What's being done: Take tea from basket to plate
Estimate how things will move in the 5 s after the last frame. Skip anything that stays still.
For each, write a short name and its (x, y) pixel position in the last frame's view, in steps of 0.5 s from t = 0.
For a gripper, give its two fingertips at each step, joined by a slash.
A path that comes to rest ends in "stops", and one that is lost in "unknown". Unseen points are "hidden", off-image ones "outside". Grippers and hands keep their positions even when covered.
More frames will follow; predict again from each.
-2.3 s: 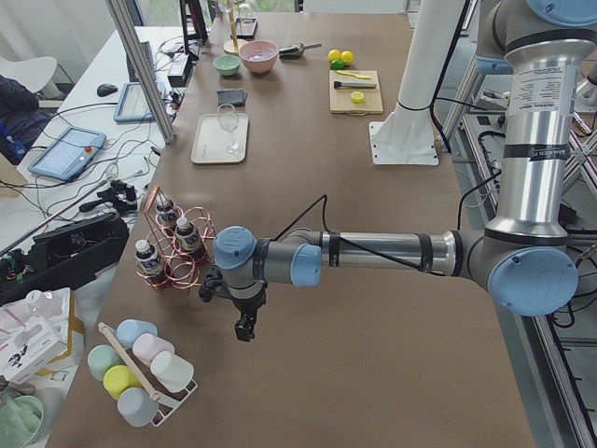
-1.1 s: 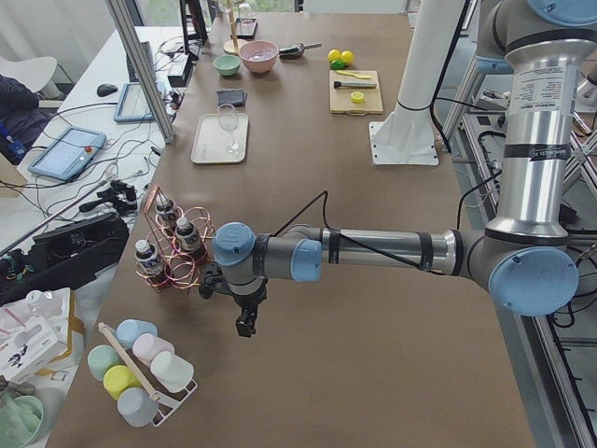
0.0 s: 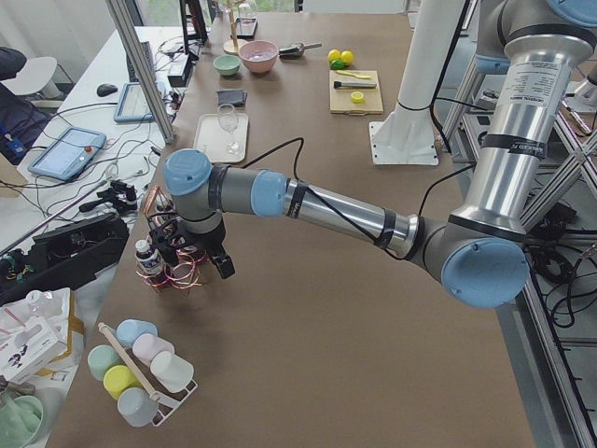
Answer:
copper wire basket: (176, 245) (176, 245) (176, 245) (176, 245) (176, 245) (176, 245) (176, 245) (176, 245) (176, 243) (176, 240) (195, 217)
tea bottle with white cap: (168, 216) (168, 216) (168, 216) (168, 216) (168, 216) (168, 216) (168, 216) (168, 216) (169, 213) (171, 209) (191, 184)
tea bottle with white cap: (152, 264) (152, 264) (152, 264) (152, 264) (152, 264) (152, 264) (152, 264) (152, 264) (152, 261) (151, 258) (171, 233)
tea bottle with white cap: (190, 241) (190, 241) (190, 241) (190, 241) (190, 241) (190, 241) (190, 241) (190, 241) (191, 239) (191, 236) (211, 212)
robot's left gripper: (225, 276)/(208, 250) (202, 266)/(180, 245) (171, 241)/(145, 226) (153, 223)/(123, 214) (160, 206)/(130, 201) (166, 205)/(138, 200) (164, 210)/(146, 206) (164, 207)/(147, 204) (160, 205)/(151, 203) (157, 201)/(150, 199) (162, 174)/(155, 172)

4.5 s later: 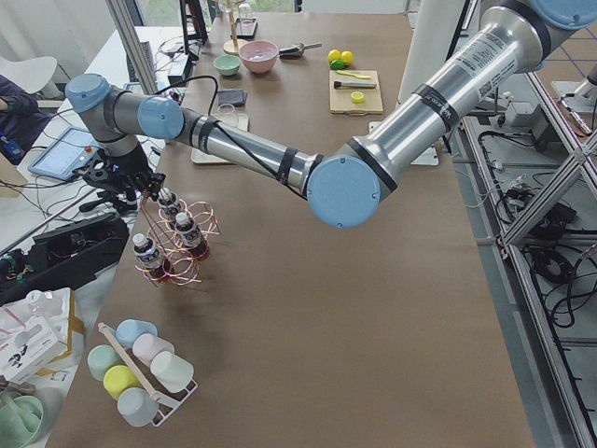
copper wire basket: (176, 240) (197, 214) (218, 189) (236, 167) (257, 152) (279, 142) (301, 133) (306, 125) (309, 118) (313, 112) (318, 112)
tea bottle with white cap: (172, 209) (193, 182) (213, 156) (228, 137) (246, 124) (266, 118) (286, 111) (292, 104) (295, 97) (299, 91) (305, 92)
tea bottle with white cap: (151, 258) (173, 231) (194, 205) (216, 182) (239, 166) (263, 156) (288, 146) (294, 138) (298, 130) (302, 124) (308, 125)
tea bottle with white cap: (191, 236) (213, 210) (235, 185) (254, 163) (274, 148) (294, 137) (314, 127) (320, 119) (322, 111) (325, 106) (330, 106)
robot's left gripper: (157, 200)/(150, 198) (165, 170)/(157, 168) (199, 138)/(191, 135) (228, 112)/(220, 110) (259, 96)/(251, 95) (279, 85)/(272, 84) (296, 84)/(290, 84) (300, 71)/(294, 71) (305, 65)/(299, 65) (312, 66)/(306, 66) (316, 67)/(310, 67)

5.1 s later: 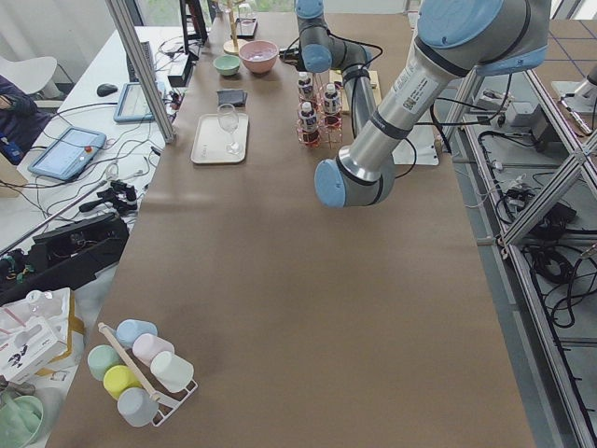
robot's right gripper: (303, 10)/(300, 4) (303, 11)/(300, 4) (303, 11)/(300, 4) (302, 10)/(299, 4) (295, 15)/(292, 8) (284, 27)/(283, 20) (280, 45)/(284, 37) (281, 62)/(289, 53) (286, 79)/(296, 68) (291, 86)/(300, 73) (298, 91)/(306, 79)

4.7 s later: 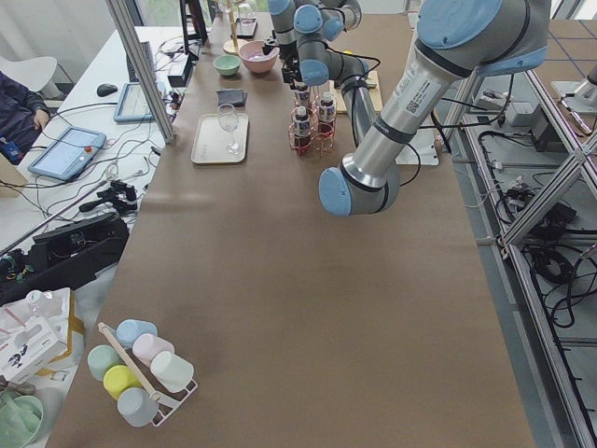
copper wire basket: (312, 121) (312, 121) (312, 121) (312, 121) (312, 121) (313, 122) (313, 122) (313, 122) (313, 122) (308, 118) (302, 112)
tea bottle with white cap: (303, 101) (303, 101) (303, 101) (303, 101) (304, 100) (308, 95) (310, 90) (306, 80) (297, 74) (271, 85) (242, 101)
tea bottle with white cap: (326, 115) (326, 115) (326, 115) (326, 115) (327, 115) (327, 115) (327, 116) (327, 116) (327, 116) (322, 112) (315, 106)
robot's right gripper: (294, 88)/(303, 75) (299, 92)/(306, 79) (302, 89)/(307, 81) (302, 87)/(306, 80) (301, 85)/(305, 79) (303, 82)/(306, 78) (312, 68)/(315, 64) (311, 58)/(314, 54) (296, 49)/(299, 45) (264, 67)/(267, 63) (240, 83)/(242, 78)

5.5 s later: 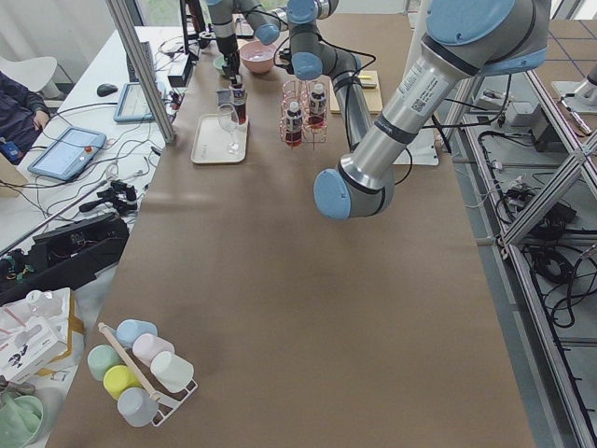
copper wire basket: (303, 113) (289, 119) (292, 122) (299, 142) (290, 163) (266, 183) (247, 198) (231, 208) (211, 223) (191, 239) (180, 245)
tea bottle with white cap: (238, 103) (228, 107) (228, 107) (226, 107) hidden hidden hidden (223, 107) stops
tea bottle with white cap: (294, 124) (279, 131) (281, 135) (288, 155) (277, 177) (252, 199) (229, 215) (209, 227) (189, 244) (169, 261) (159, 267)
tea bottle with white cap: (317, 106) (303, 113) (305, 115) (313, 133) (305, 154) (284, 175) (264, 194) (247, 207) (227, 221) (208, 236) (197, 241)
robot's left gripper: (304, 66)/(298, 65) (295, 68)/(288, 68) (301, 77)/(295, 77) (308, 95)/(301, 95) (292, 116)/(285, 116) (266, 139)/(259, 138) (242, 154)/(234, 152) (214, 172)/(207, 169) (184, 189)/(176, 187) (171, 202)/(162, 200) (164, 205)/(156, 204)
robot's right gripper: (231, 86)/(234, 82) (226, 89)/(228, 85) (224, 89)/(226, 85) (223, 89)/(225, 84) (223, 90)/(226, 84) (220, 88)/(226, 78) (233, 73)/(238, 63) (258, 51)/(261, 42) (276, 37)/(278, 28) (285, 28)/(285, 19) (295, 19)/(294, 11)

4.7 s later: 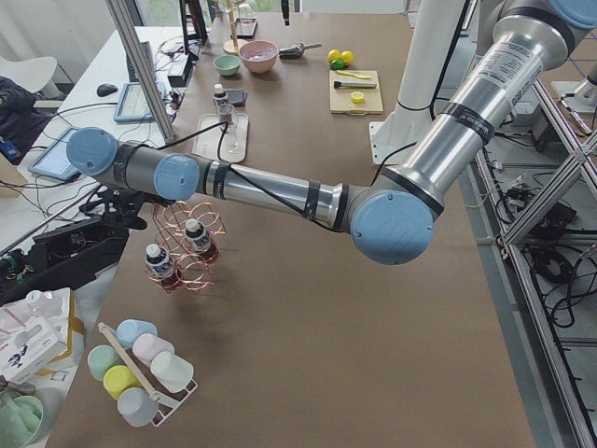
tea bottle with white cap: (162, 267) (157, 267) (152, 266) stops
robot's left gripper: (167, 204)/(159, 202) (161, 205)/(153, 204) (160, 209)/(152, 208) (162, 218)/(154, 217) (163, 223)/(152, 221) (167, 227)/(140, 220) (169, 231)/(138, 221) (183, 245)/(153, 230) (206, 256)/(186, 232) (225, 290)/(220, 260) (240, 322)/(243, 291)
robot's right gripper: (287, 25)/(287, 16) (297, 15)/(296, 6) (303, 7)/outside (303, 5)/outside (301, 5)/outside stops

